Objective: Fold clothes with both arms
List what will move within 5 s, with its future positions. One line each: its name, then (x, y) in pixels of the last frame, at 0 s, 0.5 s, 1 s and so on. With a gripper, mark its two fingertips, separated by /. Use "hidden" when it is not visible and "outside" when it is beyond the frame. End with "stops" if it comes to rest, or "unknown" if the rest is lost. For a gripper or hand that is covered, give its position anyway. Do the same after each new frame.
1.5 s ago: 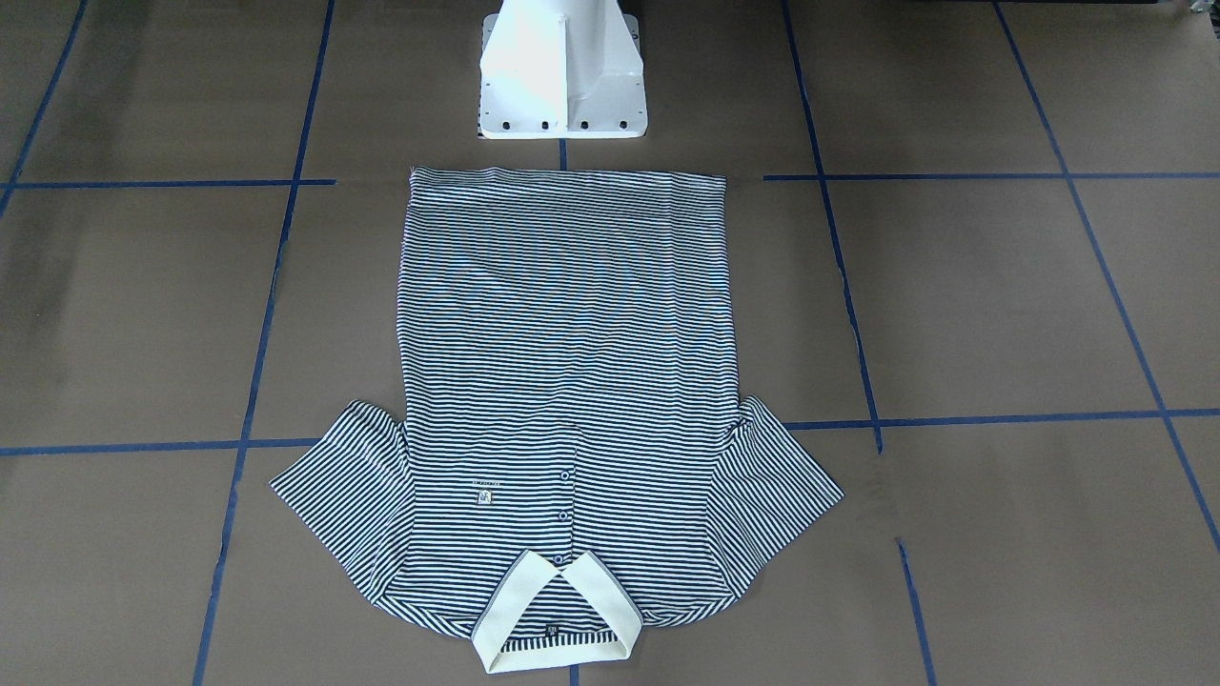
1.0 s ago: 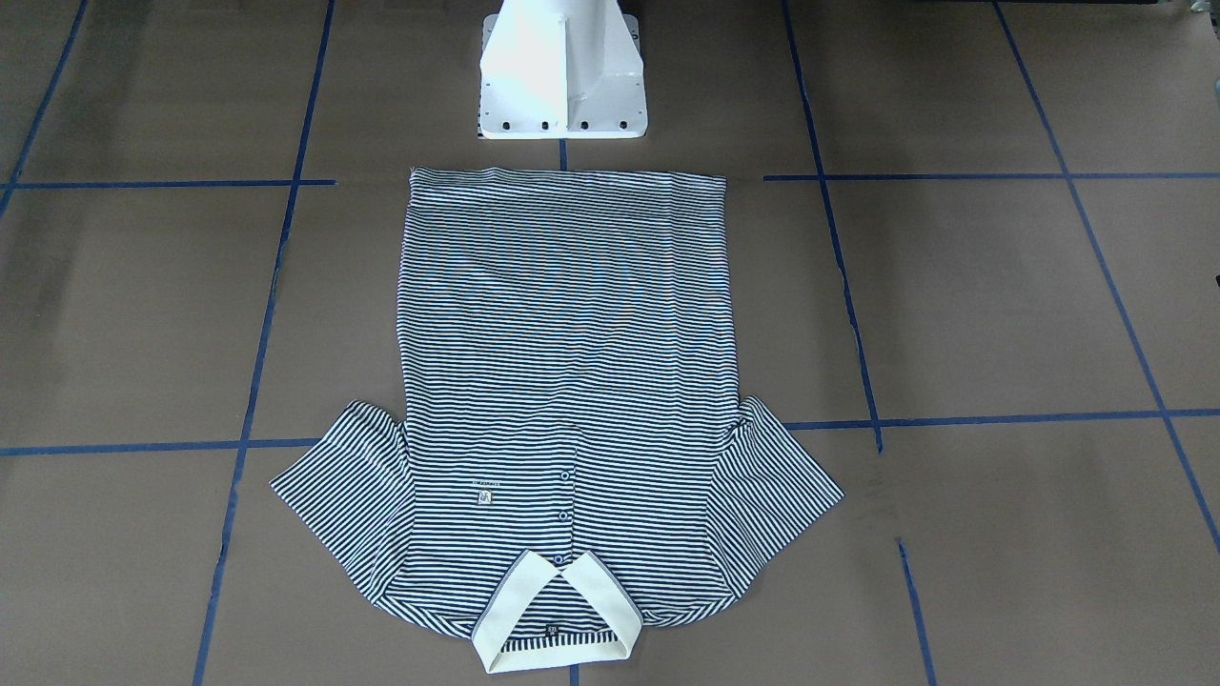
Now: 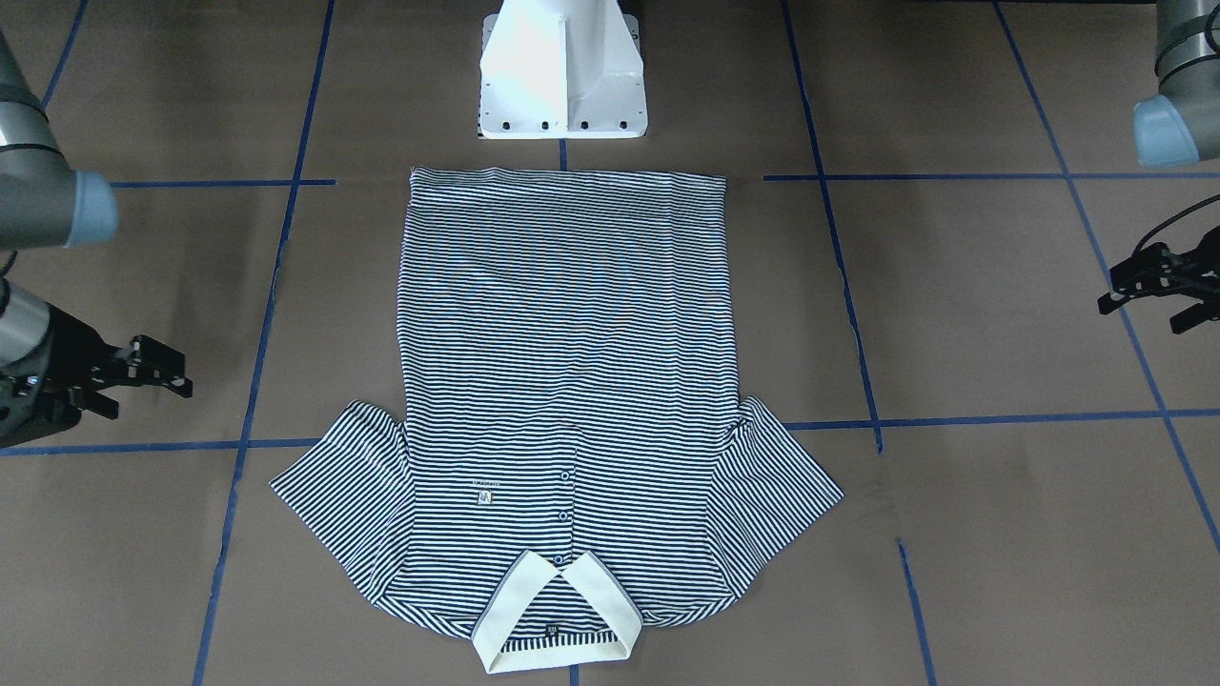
robot's left gripper: (1172, 328)/(1104, 309) (1131, 330)/(1066, 312) (1126, 331)/(1061, 312) (1125, 331)/(1060, 312) (1125, 330)/(1060, 311) (1123, 330)/(1059, 311) (1123, 329)/(1059, 310) (1123, 324)/(1059, 304) (1095, 336)/(1029, 315) (937, 411)/(870, 402) (856, 472)/(792, 466)
robot's right gripper: (185, 392)/(116, 413) (297, 455)/(237, 454) (307, 480)/(256, 474) (308, 491)/(263, 484) (311, 485)/(282, 482) (305, 479)/(305, 479) (347, 468)/(347, 468) (504, 482)/(503, 482) (557, 510)/(532, 501) (539, 445)/(477, 433) (476, 378)/(419, 371)

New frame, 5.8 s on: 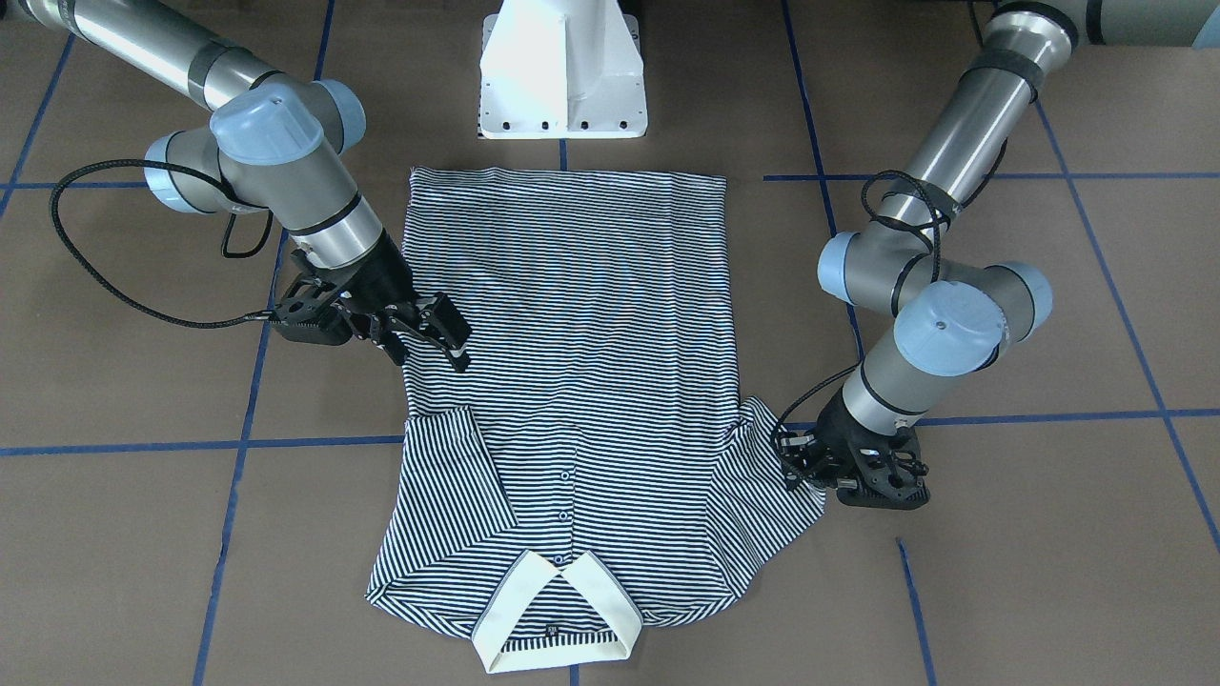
robot's left gripper: (816, 486)/(785, 483) (794, 485)/(792, 485) (709, 479)/(708, 479) (664, 482)/(662, 482) (678, 439)/(632, 438) (702, 354)/(658, 346) (710, 346)/(666, 338) (712, 347)/(665, 339) (711, 346)/(664, 338) (713, 342)/(664, 334) (711, 333)/(662, 326)
robot's right gripper: (466, 368)/(409, 362) (462, 370)/(406, 364) (451, 367)/(394, 363) (447, 364)/(389, 361) (461, 321)/(406, 318) (484, 233)/(436, 228) (468, 192)/(423, 183) (447, 188)/(404, 177) (441, 186)/(407, 178) (439, 184)/(416, 179) (433, 179)/(430, 178)

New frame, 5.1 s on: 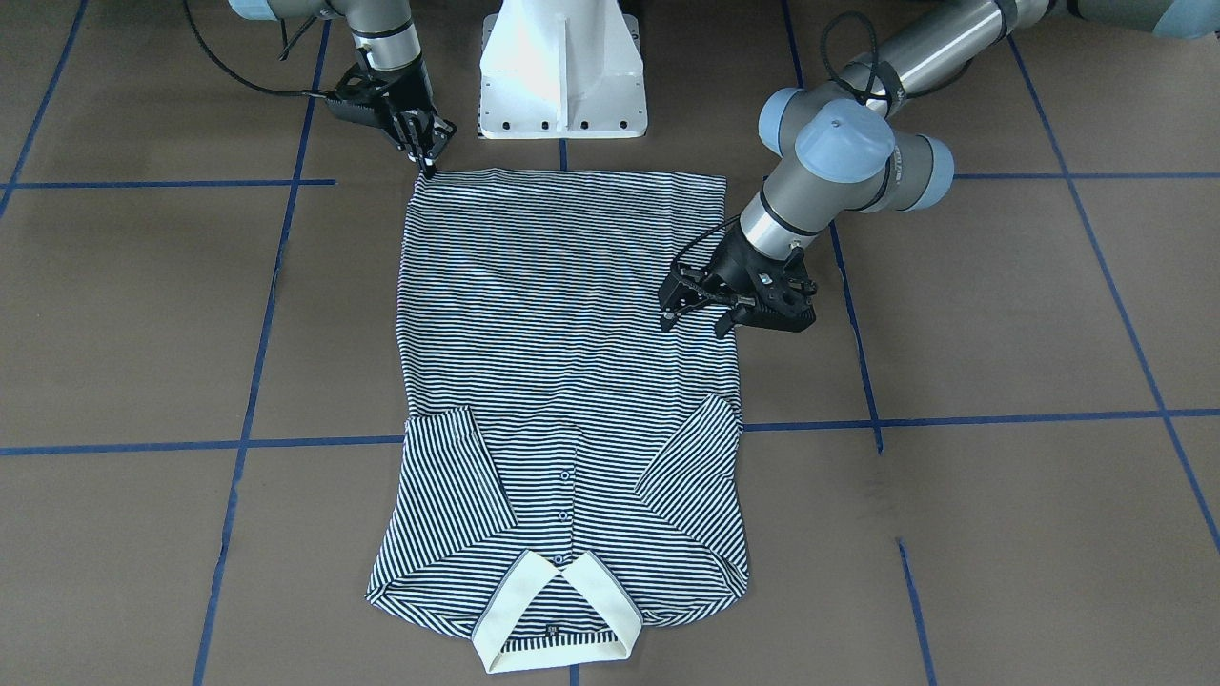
striped polo shirt: (564, 408) (564, 408) (564, 408) (564, 408) (564, 408) (564, 408) (561, 408) (555, 404) (552, 394) (552, 368) (554, 334)
robot's left gripper: (708, 329)/(658, 323) (703, 247)/(658, 245) (721, 192)/(678, 196) (730, 185)/(695, 191) (734, 188)/(709, 193) (714, 179)/(710, 180) (694, 160)/(693, 160) (658, 136)/(658, 136) (669, 107)/(668, 107) (676, 100)/(675, 100) (707, 66)/(706, 66)
robot's right gripper: (433, 177)/(431, 177) (434, 171)/(433, 170) (435, 169)/(433, 169) (435, 168)/(434, 168) (436, 168)/(434, 167) (436, 167)/(434, 167) (436, 166)/(435, 165) (430, 154)/(429, 154) (423, 149)/(421, 148) (404, 139)/(403, 139) (386, 99)/(385, 99)

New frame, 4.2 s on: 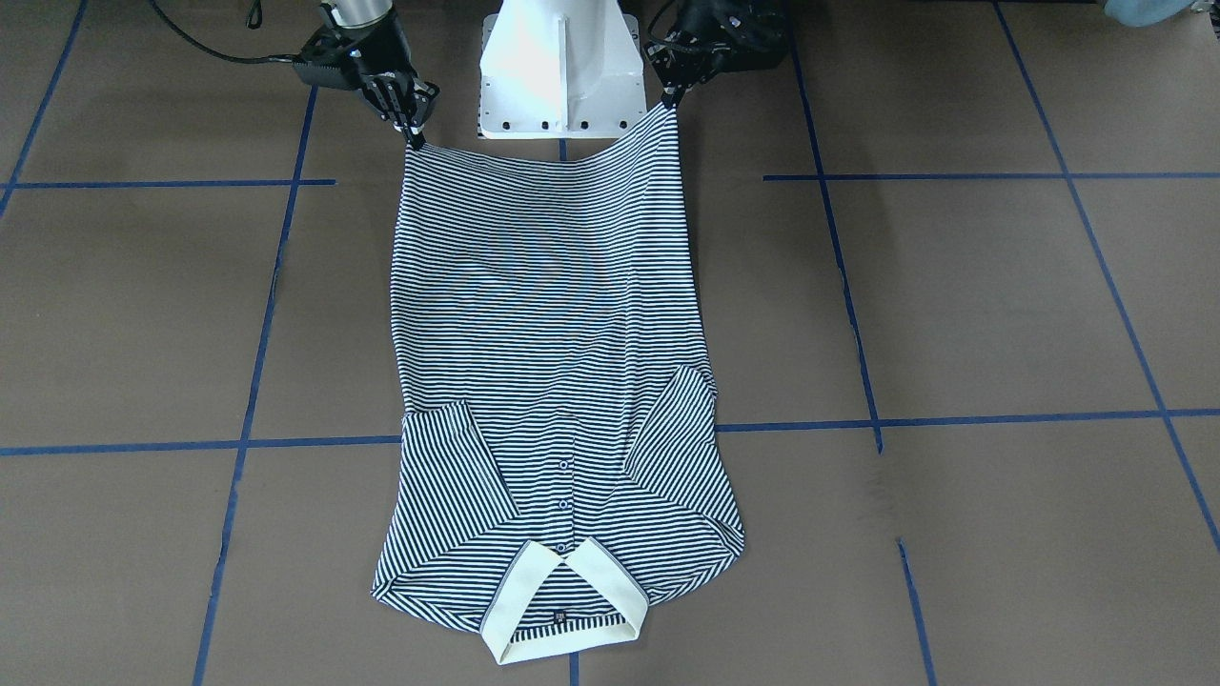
striped polo shirt: (551, 391) (553, 356) (554, 322) (556, 340) (558, 390) (559, 416) stops
robot's left gripper: (668, 108)/(667, 108) (685, 92)/(684, 92) (713, 58)/(712, 58) (698, 126)/(697, 126) (721, 307)/(720, 307) (743, 426)/(742, 426) (757, 464)/(756, 465) (772, 449)/(736, 452) (764, 426)/(726, 427) (762, 422)/(722, 425) (757, 419)/(718, 422)
robot's right gripper: (419, 150)/(418, 150) (397, 126)/(395, 126) (384, 81)/(382, 80) (377, 131)/(376, 131) (384, 314)/(383, 314) (378, 456)/(376, 455) (388, 498)/(386, 497) (407, 447)/(368, 434) (423, 343)/(377, 328) (424, 320)/(383, 303) (413, 330)/(378, 315)

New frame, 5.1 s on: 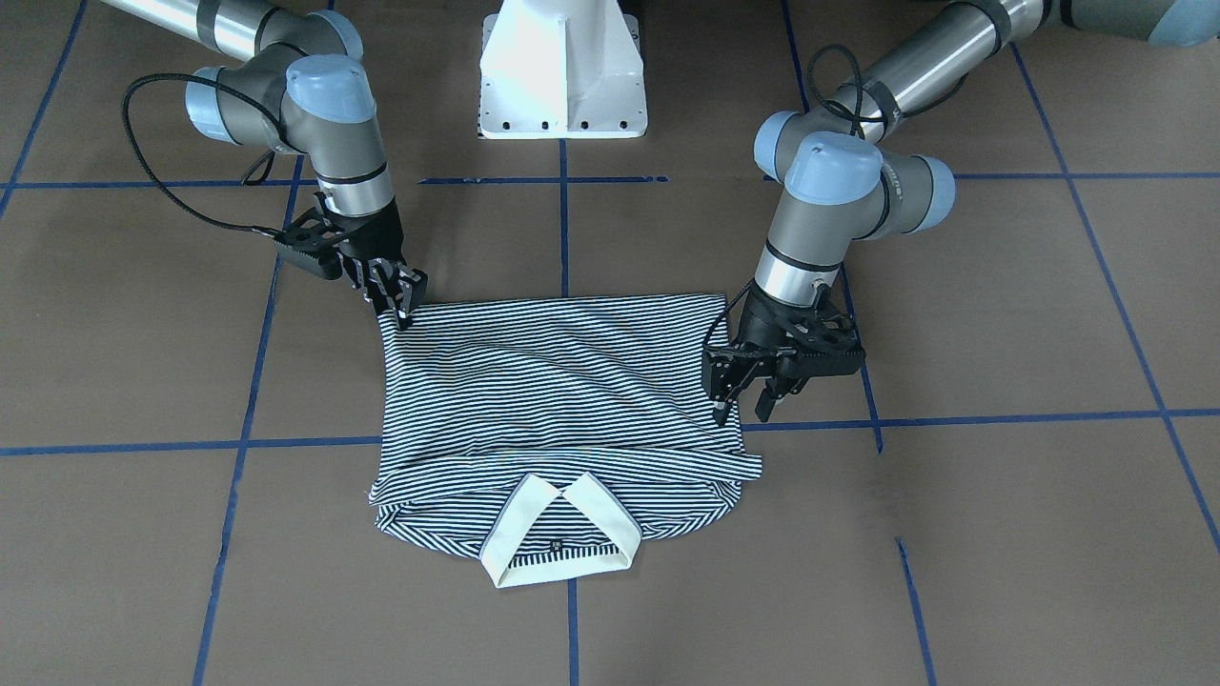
striped polo shirt: (559, 425) (536, 380) (513, 335) (488, 278) (480, 262) stops
robot's left gripper: (758, 419)/(718, 422) (754, 416)/(715, 419) (750, 414)/(711, 417) (747, 413)/(708, 415) (729, 401)/(690, 401) (686, 350)/(647, 345) (681, 343)/(642, 337) (679, 340)/(640, 334) (680, 307)/(641, 299) (704, 297)/(667, 296) (692, 275)/(657, 279)
robot's right gripper: (411, 330)/(380, 316) (398, 320)/(397, 319) (400, 194)/(399, 193) (408, 105)/(406, 105) (451, 102)/(418, 100) (505, 93)/(456, 109) (517, 76)/(461, 108) (517, 75)/(462, 108) (516, 114)/(458, 137) (510, 135)/(452, 155) (508, 138)/(450, 157)

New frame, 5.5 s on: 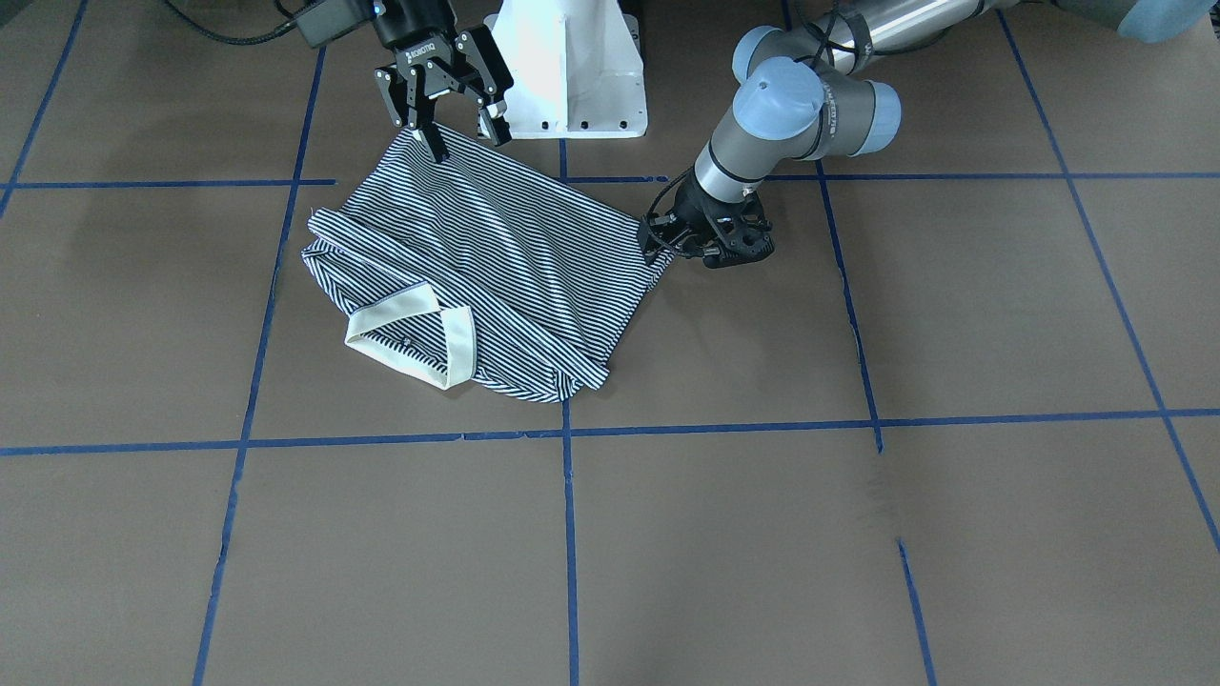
striped polo shirt: (480, 263) (480, 263) (480, 263) (480, 263) (480, 263) (502, 282) (544, 318) (585, 353) (605, 370) stops
robot's left gripper: (684, 257)/(647, 262) (675, 244)/(639, 250) (674, 244)/(651, 249) (671, 245)/(657, 248) (664, 247)/(664, 247) (678, 264)/(678, 264) (731, 326)/(731, 326) (751, 466)/(750, 466) (774, 526)/(741, 530) (783, 458)/(746, 458) (793, 444)/(756, 444)
robot's right gripper: (505, 143)/(448, 161) (504, 145)/(447, 162) (504, 146)/(447, 163) (502, 148)/(445, 165) (499, 155)/(442, 170) (498, 155)/(441, 170) (502, 147)/(446, 165) (501, 160)/(446, 177) (501, 191)/(446, 200) (522, 223)/(461, 218) (538, 231)/(487, 222)

